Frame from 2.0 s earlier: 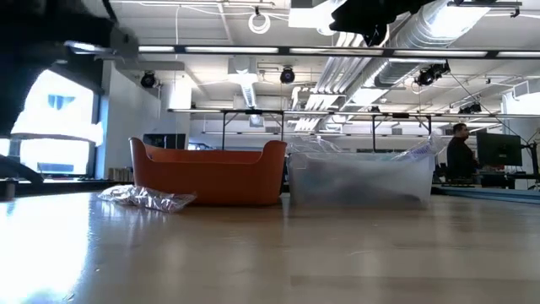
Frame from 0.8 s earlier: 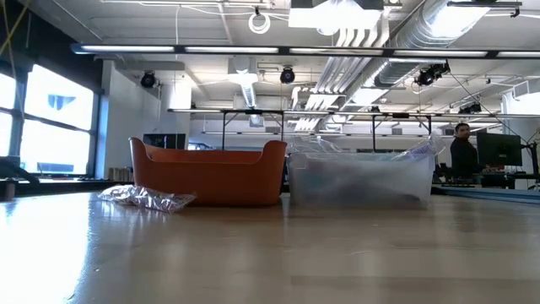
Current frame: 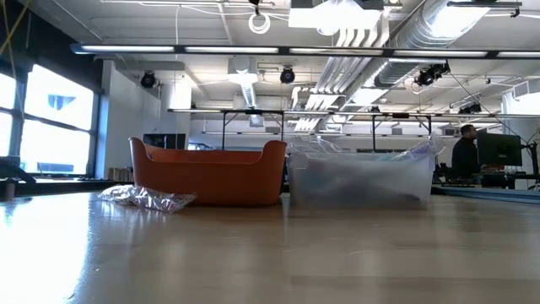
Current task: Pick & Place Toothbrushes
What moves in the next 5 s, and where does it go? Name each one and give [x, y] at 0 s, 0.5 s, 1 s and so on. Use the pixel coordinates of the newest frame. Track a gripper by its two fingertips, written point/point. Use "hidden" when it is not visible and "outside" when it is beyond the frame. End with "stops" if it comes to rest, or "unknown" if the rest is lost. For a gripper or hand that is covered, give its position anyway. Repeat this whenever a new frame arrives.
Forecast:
wrapped purple toothbrush: hidden hidden hidden [380, 20] [367, 73] [360, 122] [355, 158] [353, 171] stops
robot's left gripper: outside outside outside outside outside outside outside [257, 13]/outside [188, 55]/[195, 45] [130, 85]/[130, 85] [110, 127]/[110, 127]
robot's right gripper: outside outside outside outside [339, 48]/[338, 52] [331, 108]/[330, 110] [333, 113]/[327, 120] outside outside outside outside

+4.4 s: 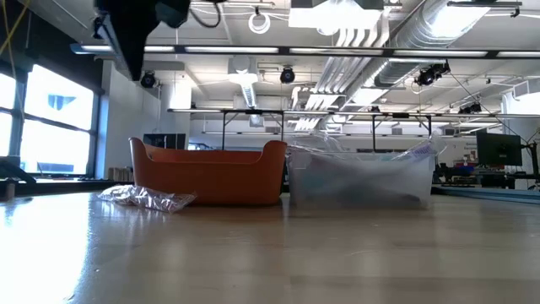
robot's left gripper: [145, 75]/[145, 74] [120, 115]/[120, 115] [122, 163]/[122, 163] [123, 180]/[123, 180] [100, 195]/[100, 195] [75, 87]/[75, 87] [147, 38]/[147, 37] [167, 59]/[164, 38] [160, 115]/[156, 104] [131, 189]/[122, 186] [124, 216]/[115, 219]

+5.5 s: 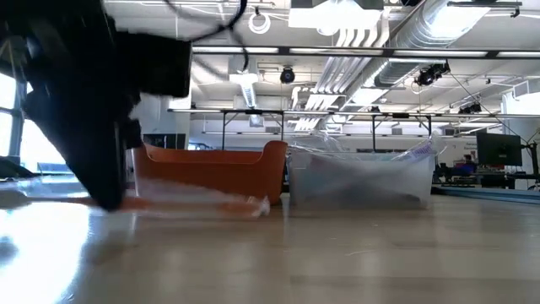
wrapped orange toothbrush: [130, 200] [153, 95] [192, 84] [216, 112] [213, 133] [210, 155] stops
robot's left gripper: [116, 210]/[115, 209] [163, 101]/[162, 100] [199, 74]/[199, 74] [212, 148]/[212, 148] [215, 162]/[216, 162] [222, 130]/[227, 129] [257, 59]/[261, 58] [238, 61]/[241, 59] [247, 55]/[250, 52] [242, 31]/[242, 26] [186, 9]/[181, 1]

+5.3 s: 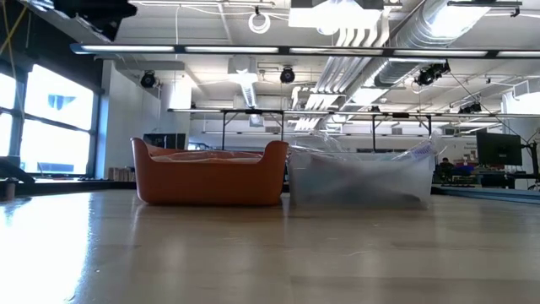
robot's left gripper: [143, 8]/outside [114, 10]/[105, 2] [111, 21]/[102, 13] [123, 63]/[114, 57] [125, 74]/[116, 69] stops
robot's right gripper: outside outside outside outside outside outside outside [419, 39]/[419, 39] [416, 61]/[415, 62] [415, 68]/[415, 69] [415, 69]/[415, 69]

